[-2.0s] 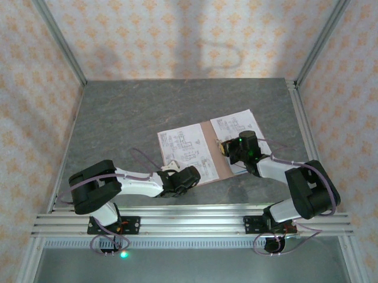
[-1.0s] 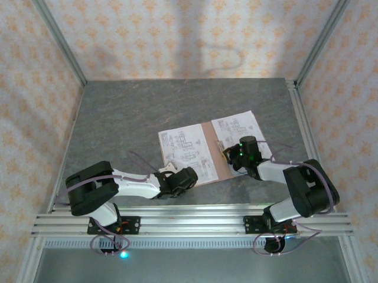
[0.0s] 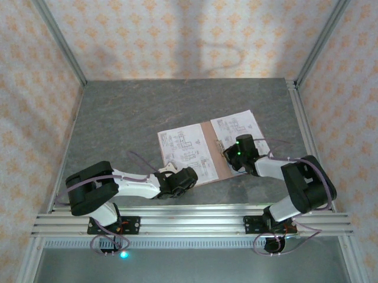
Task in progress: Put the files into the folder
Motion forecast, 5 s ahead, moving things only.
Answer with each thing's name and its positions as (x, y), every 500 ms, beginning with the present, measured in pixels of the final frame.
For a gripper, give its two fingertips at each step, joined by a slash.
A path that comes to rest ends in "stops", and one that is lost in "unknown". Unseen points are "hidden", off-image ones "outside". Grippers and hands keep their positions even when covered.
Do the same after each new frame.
robot's left gripper: (189, 179)/(189, 179) (188, 179)/(188, 179) (188, 179)/(188, 179) (182, 174)/(184, 173) (188, 172)/(189, 171) (188, 172)/(189, 172) (187, 172)/(188, 172) (184, 172)/(185, 171) (172, 172)/(181, 168) (154, 171)/(163, 165) (154, 172)/(164, 169)
robot's right gripper: (226, 156)/(226, 156) (226, 156)/(226, 156) (225, 154)/(225, 154) (225, 152)/(225, 152) (223, 151)/(225, 153) (224, 152)/(225, 153) (223, 150)/(225, 151) (219, 149)/(226, 154) (220, 165)/(220, 165) (215, 167)/(215, 167) (214, 166)/(214, 166)

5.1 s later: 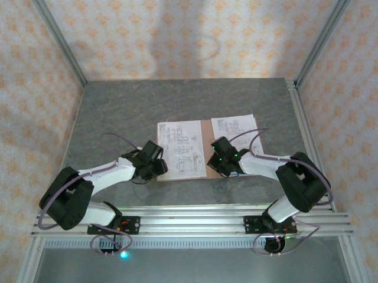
pinkish-brown folder with printed papers: (210, 148) (210, 147) (211, 145) (199, 144) (185, 142) (165, 138) (177, 138) (177, 143) stops
robot's left gripper: (154, 172)/(164, 169) (158, 171)/(167, 169) (166, 161)/(173, 158) (176, 155)/(177, 155) (148, 155)/(148, 155) (144, 146)/(145, 146) (171, 148)/(182, 150) (180, 149)/(202, 149) (112, 146)/(137, 144) (105, 141)/(127, 137) (108, 139)/(129, 135)
robot's right gripper: (214, 166)/(214, 166) (214, 165)/(214, 165) (214, 164)/(214, 164) (210, 162)/(213, 164) (216, 151)/(224, 156) (222, 160)/(229, 165) (219, 154)/(227, 160) (220, 147)/(232, 158) (259, 146)/(281, 154) (261, 138)/(281, 144) (258, 127)/(278, 133)

